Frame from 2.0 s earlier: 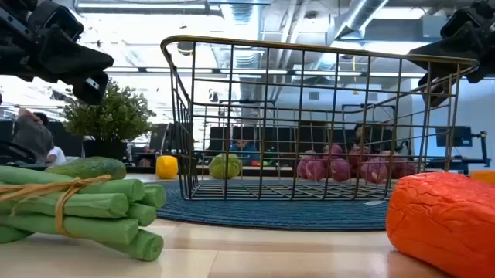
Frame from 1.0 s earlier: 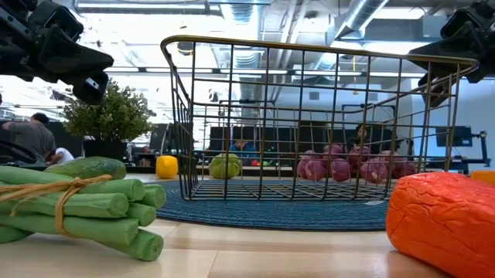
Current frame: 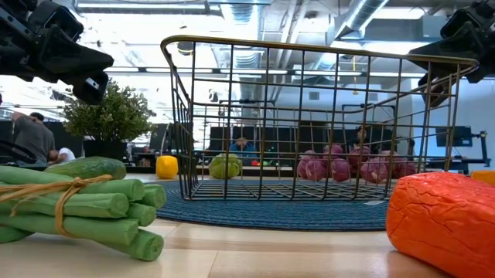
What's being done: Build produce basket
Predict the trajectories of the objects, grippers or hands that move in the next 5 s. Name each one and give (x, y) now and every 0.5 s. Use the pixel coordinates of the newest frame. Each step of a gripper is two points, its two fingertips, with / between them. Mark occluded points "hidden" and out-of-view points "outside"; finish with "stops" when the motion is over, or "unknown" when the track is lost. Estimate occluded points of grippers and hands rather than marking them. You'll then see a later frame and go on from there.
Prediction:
robot's left gripper: (110, 61)/(110, 61) (110, 61)/(110, 61) (132, 55)/(132, 55) (131, 42)/(131, 42) (131, 42)/(131, 42) (131, 42)/(131, 42) (131, 50)/(131, 50) (132, 51)/(132, 51) (132, 51)/(132, 51) (131, 50)/(131, 50) (129, 47)/(129, 47)
robot's right gripper: (409, 57)/(406, 60) (409, 57)/(406, 60) (392, 42)/(391, 46) (388, 43)/(387, 47) (394, 19)/(393, 23) (407, 33)/(408, 40) (457, 68)/(463, 74) (493, 109)/outside outside outside (489, 174)/outside

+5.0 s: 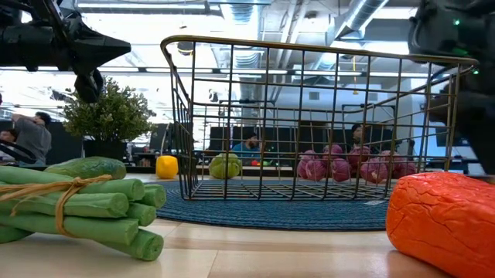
wire basket: (316, 120) (316, 120) (316, 120) (310, 120) (304, 119) (300, 119) (302, 122) stops
orange carrot: (486, 179) hidden hidden hidden hidden hidden (487, 158) (434, 95) hidden (302, 58) (329, 99)
robot's right gripper: (489, 174)/outside outside outside outside outside outside outside (455, 103)/(455, 103) outside (298, 37)/(298, 37) (337, 94)/(337, 94)

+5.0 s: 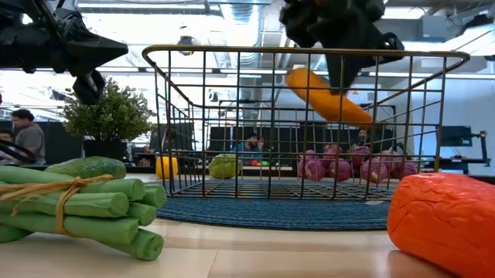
orange carrot: (329, 99) (344, 133) (345, 140) (340, 140) (328, 166) (322, 174) (317, 176) stops
robot's left gripper: (126, 49)/(126, 49) (126, 52)/(126, 52) (126, 53)/(126, 53) (126, 53)/(126, 53) (126, 53)/(126, 53) (126, 55)/(126, 55) (125, 54)/(125, 54) (126, 54)/(126, 54) (129, 57)/(129, 57) stops
robot's right gripper: (337, 94)/(337, 94) (355, 133)/(355, 133) (354, 135)/(354, 135) (350, 135)/(351, 136) (347, 135)/(350, 136) (336, 122)/(339, 123) (340, 70)/(345, 71) (333, 89)/(345, 90) (328, 121)/(340, 120) (371, 134)/(384, 135) (351, 137)/(362, 143)

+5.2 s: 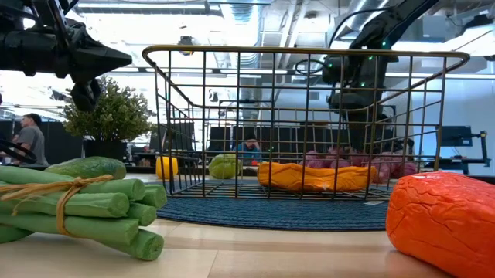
wire basket: (302, 122) (302, 122) (302, 122) (302, 122) (302, 122) (302, 122) (302, 122) (302, 122) (312, 122) (318, 122) (317, 122)
orange carrot: (317, 176) (317, 176) (317, 176) (317, 176) (317, 176) (317, 176) (317, 176) (317, 176) (325, 177) (329, 177) (329, 177)
bunch of purple onions: (357, 164) (357, 164) (357, 165) (357, 165) (353, 160) (331, 63) (311, 26) (302, 51) (299, 110) (299, 139) (302, 146)
robot's right gripper: (347, 147)/(358, 152) (350, 143)/(361, 147) (356, 146)/(366, 147) (358, 170)/(369, 169) (353, 152)/(359, 152) (336, 45)/(342, 52) outside (319, 15)/(323, 31) (314, 88)/(318, 97) (309, 114)/(314, 120) (294, 82)/(308, 104)

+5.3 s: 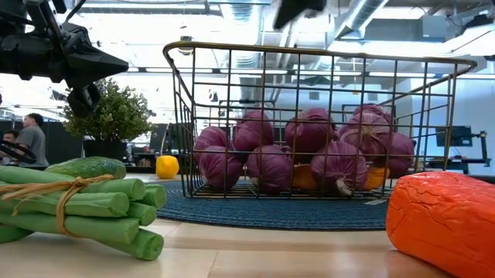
wire basket: (317, 122) (317, 122) (317, 122) (317, 122) (317, 122) (318, 122) (329, 123) stops
orange carrot: (329, 177) (329, 177) (329, 177) (329, 177) (330, 177) (331, 177) (343, 178) stops
bunch of purple onions: (303, 151) (303, 151) (303, 151) (303, 151) (304, 151) (304, 151) (317, 151) stops
green cucumber: (85, 170) (85, 170) (85, 170) (85, 170) (85, 170) (85, 170) (90, 171) (88, 170) (143, 62) (234, 2) (278, 59)
robot's left gripper: (127, 68)/(127, 68) (106, 78)/(106, 78) (102, 92)/(102, 92) (93, 95)/(94, 95) (85, 116)/(97, 113) (68, 152)/(88, 159) (80, 171)/(104, 177) (87, 171)/(93, 174) (143, 63)/(148, 62) outside (276, 61)/(278, 58)
robot's right gripper: outside/(278, 31) outside/(302, 3) outside outside outside outside outside outside outside outside outside

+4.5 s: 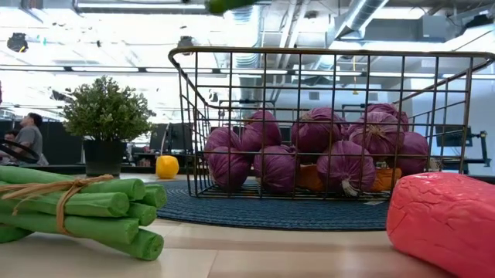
green cucumber: (234, 2) (278, 59) (287, 88) (286, 108) (286, 125) hidden hidden hidden hidden hidden hidden
robot's left gripper: outside (276, 61)/(278, 58) (276, 88)/(278, 87) (276, 126)/(278, 127) (273, 128)/(279, 127) (274, 76)/(283, 72) outside (88, 33)/(64, 14) (9, 92)/outside (1, 109)/outside outside

